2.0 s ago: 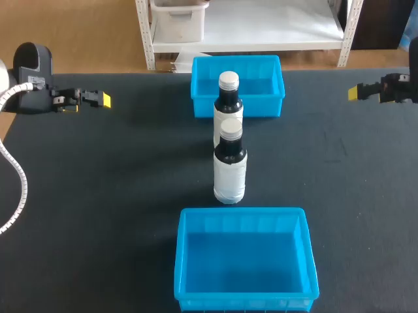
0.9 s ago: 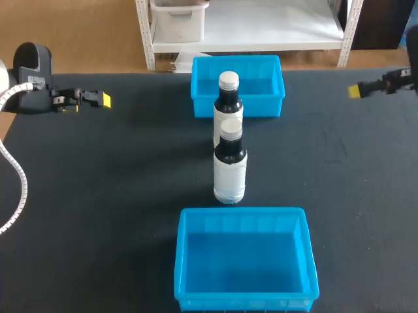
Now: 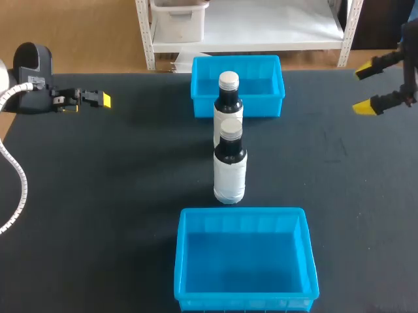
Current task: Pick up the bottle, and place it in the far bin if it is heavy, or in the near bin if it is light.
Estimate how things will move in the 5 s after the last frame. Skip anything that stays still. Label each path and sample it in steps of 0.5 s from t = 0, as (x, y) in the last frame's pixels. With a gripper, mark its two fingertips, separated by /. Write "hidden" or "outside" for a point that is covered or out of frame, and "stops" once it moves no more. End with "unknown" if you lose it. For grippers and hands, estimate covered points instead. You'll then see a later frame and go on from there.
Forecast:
dark bottle with white label and cap: (230, 163) (230, 163) (230, 163) (230, 163) (230, 163) (230, 163) (230, 163) (230, 164) (230, 148) (226, 125) (226, 155)
robot's right gripper: (355, 108)/(357, 77) (325, 124)/(316, 94) (279, 145)/(274, 112) (249, 159)/(245, 127) (230, 162)/(229, 131) (224, 160)/(223, 129) (222, 157)/(221, 133) (222, 152)/(221, 138) (221, 142)/(220, 127) (218, 113)/(215, 96) (217, 141)/(211, 122)

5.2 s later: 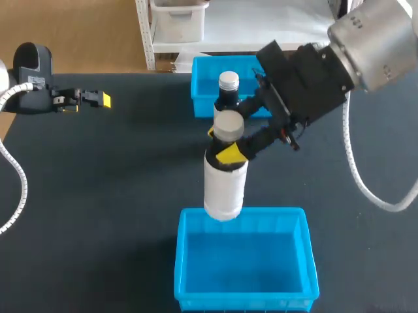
dark bottle with white label and cap: (226, 167) (219, 209) (215, 229) (214, 238) (214, 241) stops
robot's right gripper: (218, 157)/(212, 137) (211, 202)/(203, 181) (207, 224)/(198, 204) (207, 232)/(198, 212) (207, 236)/(198, 217) (208, 239)/(198, 217) (223, 241)/(204, 202) (278, 180)/(272, 146) (286, 131)/(287, 100) (259, 113)/(260, 86) (239, 105)/(237, 80)

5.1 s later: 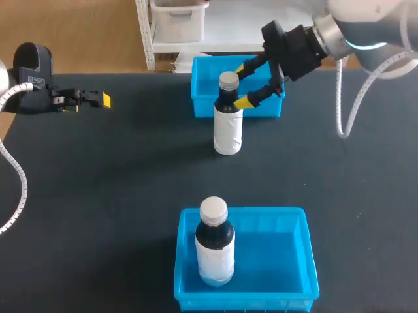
dark bottle with white label and cap: (228, 115) (228, 115) (228, 114) (233, 111) (245, 101) (257, 92) (280, 120) (283, 185) (281, 218) (277, 225) (273, 228)
robot's right gripper: (237, 105)/(235, 80) (226, 105)/(225, 80) (224, 105)/(222, 83) (221, 100)/(220, 88) (227, 90)/(225, 77) (249, 74)/(246, 61) (278, 93)/(272, 78) (280, 169)/(272, 149) (278, 207)/(273, 185) (275, 218)/(268, 197) (271, 220)/(264, 199)

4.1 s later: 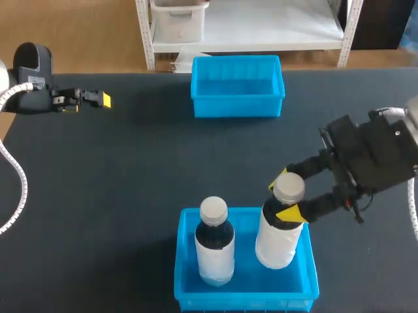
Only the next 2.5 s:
dark bottle with white label and cap: (280, 222) (276, 225) (273, 228) (271, 230) stops
robot's right gripper: (278, 213)/(272, 190) (274, 217)/(268, 196) (270, 221)/(263, 200) (268, 225)/(261, 204) (267, 225)/(261, 205) (274, 230)/(262, 188)

